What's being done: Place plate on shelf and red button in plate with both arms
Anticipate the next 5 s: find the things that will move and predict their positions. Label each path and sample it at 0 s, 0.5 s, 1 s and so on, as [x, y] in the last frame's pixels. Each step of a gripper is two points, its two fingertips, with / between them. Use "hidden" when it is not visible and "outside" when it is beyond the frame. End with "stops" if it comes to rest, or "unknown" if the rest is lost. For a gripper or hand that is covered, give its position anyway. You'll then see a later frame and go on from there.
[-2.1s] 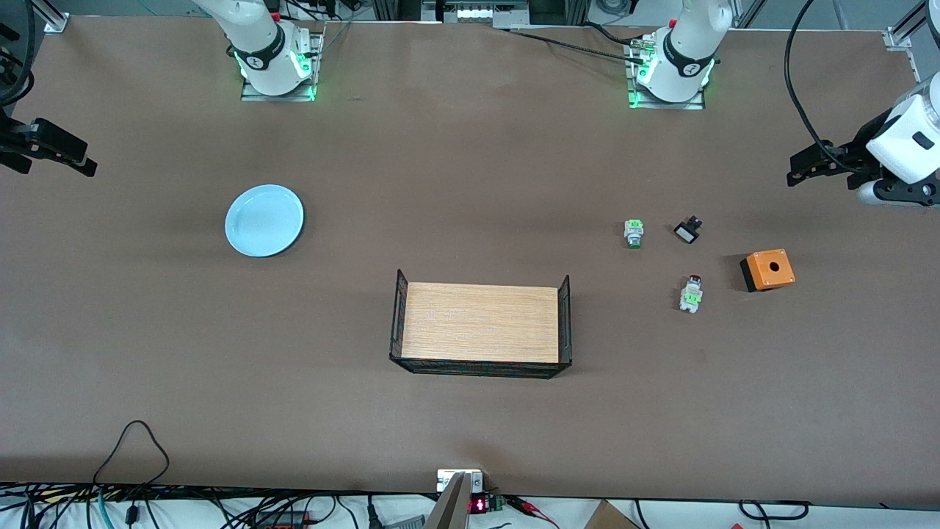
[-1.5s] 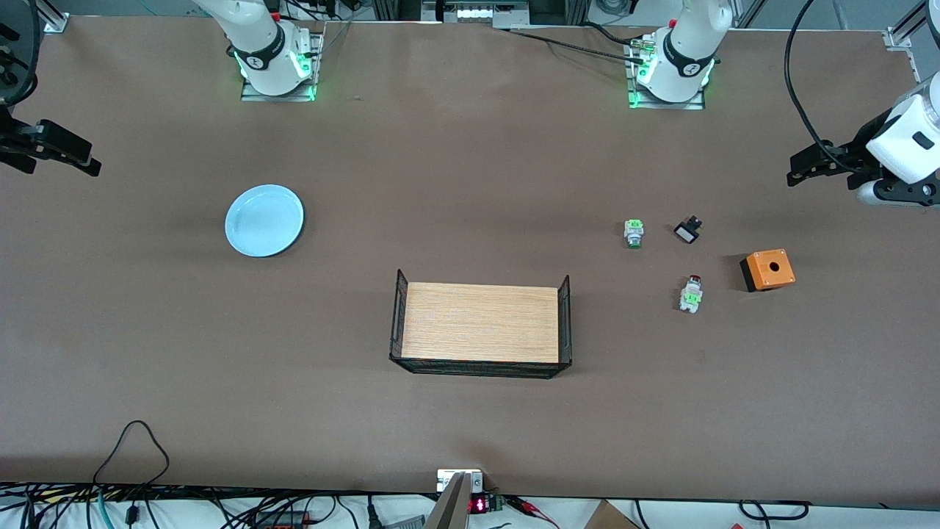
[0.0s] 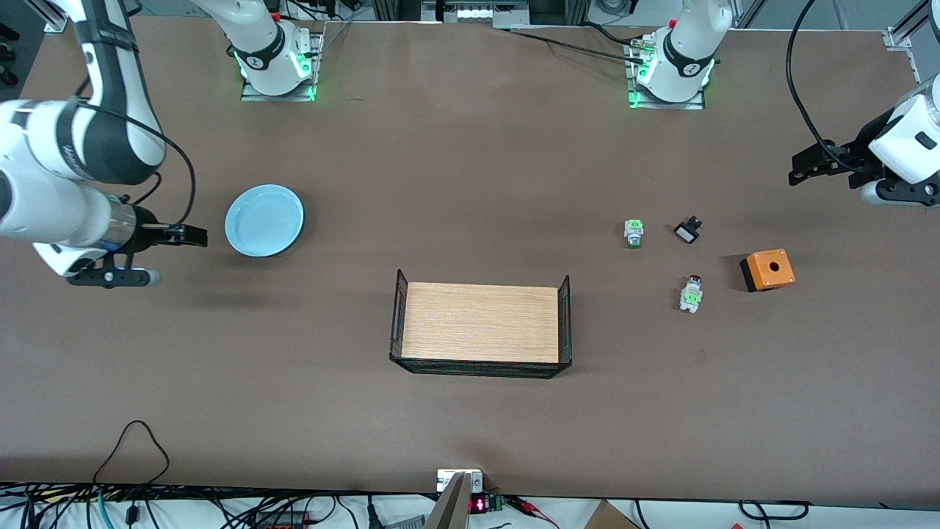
light blue plate: [264, 220] [264, 220] [264, 220] [264, 220] [264, 220] [266, 221] [273, 223] [273, 228] [273, 233] [283, 237] [327, 236]
robot's right gripper: [157, 240]/[203, 241] [183, 230]/[222, 233] [193, 220]/[230, 226] [200, 215]/[237, 222] [207, 217]/[242, 223] [218, 213]/[251, 218] [241, 215]/[247, 216] [243, 219]/[244, 219] [235, 217]/[236, 217] [237, 217]/[238, 218] [291, 202]/[292, 203]

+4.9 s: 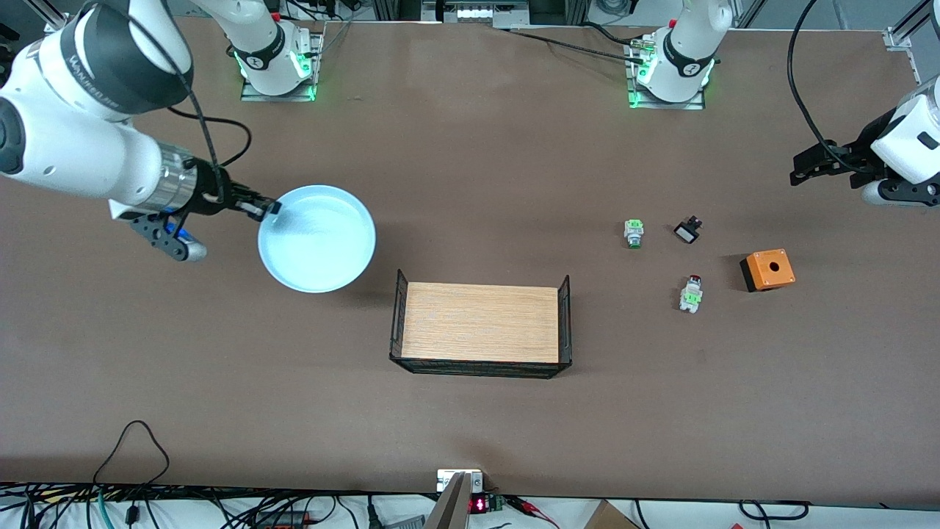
light blue plate: [317, 238] [359, 231] [402, 256] [433, 274] [458, 289] [473, 292] [476, 297] [474, 303] [473, 308] stops
robot's right gripper: [276, 207]/[277, 208] [321, 194]/[322, 195] [368, 213]/[369, 214] [407, 230]/[408, 231] [430, 248]/[430, 249] [453, 246]/[454, 247] [451, 253]/[452, 254] [452, 260]/[453, 261] [451, 266]/[452, 267] [448, 264]/[454, 274] [438, 242]/[461, 276]

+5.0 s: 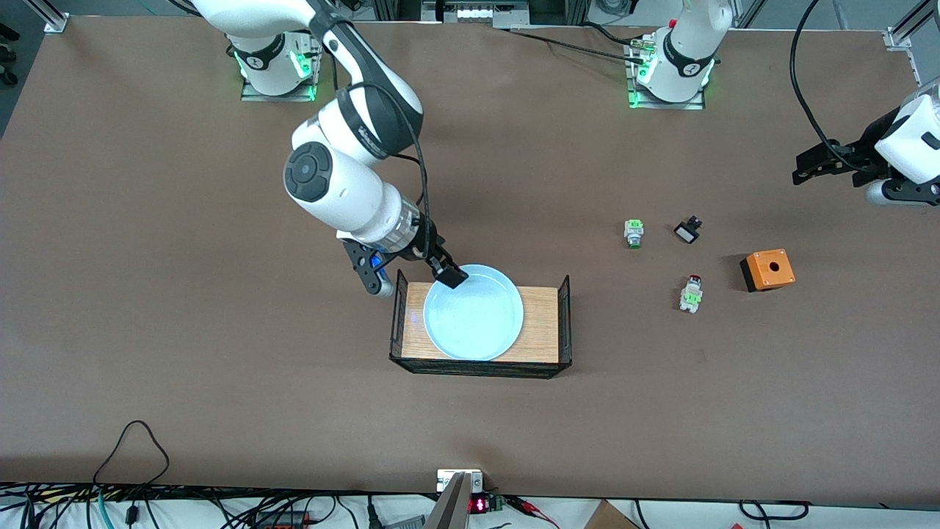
robot's left gripper: [797, 179]/[852, 181] [797, 178]/[852, 180] [759, 193]/[808, 196] [723, 258]/[766, 265] [698, 284]/[737, 297] [678, 286]/[715, 300] [677, 286]/[713, 300] [682, 289]/[699, 296] [682, 288]/[698, 294] [707, 279]/[724, 289] [645, 257]/[663, 271]
robot's right gripper: [441, 245]/[462, 278] [393, 216]/[421, 252] [284, 208]/[321, 239] [166, 224]/[213, 245] [52, 231]/[115, 239] [27, 201]/[89, 210] [44, 201]/[102, 207] [29, 182]/[90, 188] [26, 174]/[88, 178] [41, 175]/[103, 178] [42, 179]/[103, 182]

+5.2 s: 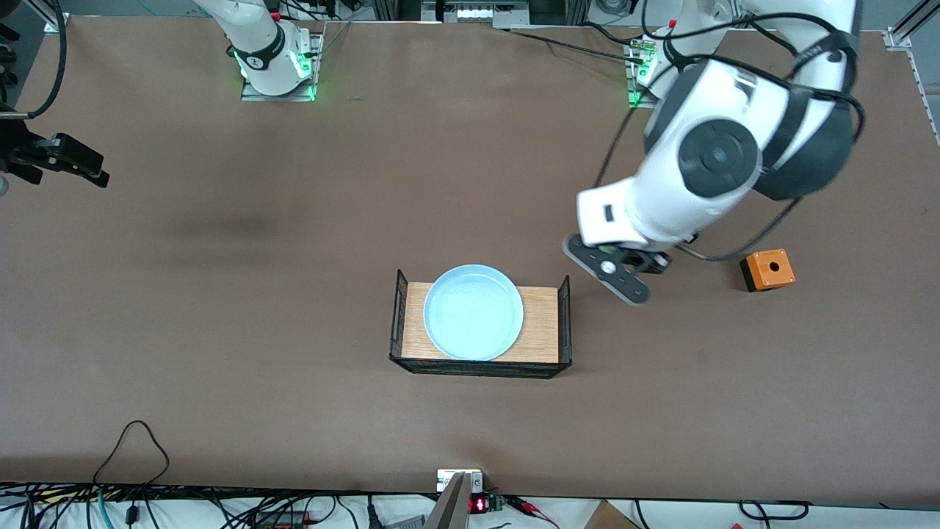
red button with white-green body: hidden [526, 286] [493, 306] [486, 307] [485, 313] stops
robot's left gripper: [600, 245]/[619, 260] [510, 278]/[529, 292] [480, 296]/[497, 310] [480, 298]/[496, 311] [480, 304]/[496, 316] [476, 307]/[498, 323] [479, 292]/[517, 321] [555, 262]/[602, 289] [642, 227]/[695, 249] [707, 211]/[764, 226] [751, 190]/[809, 198]

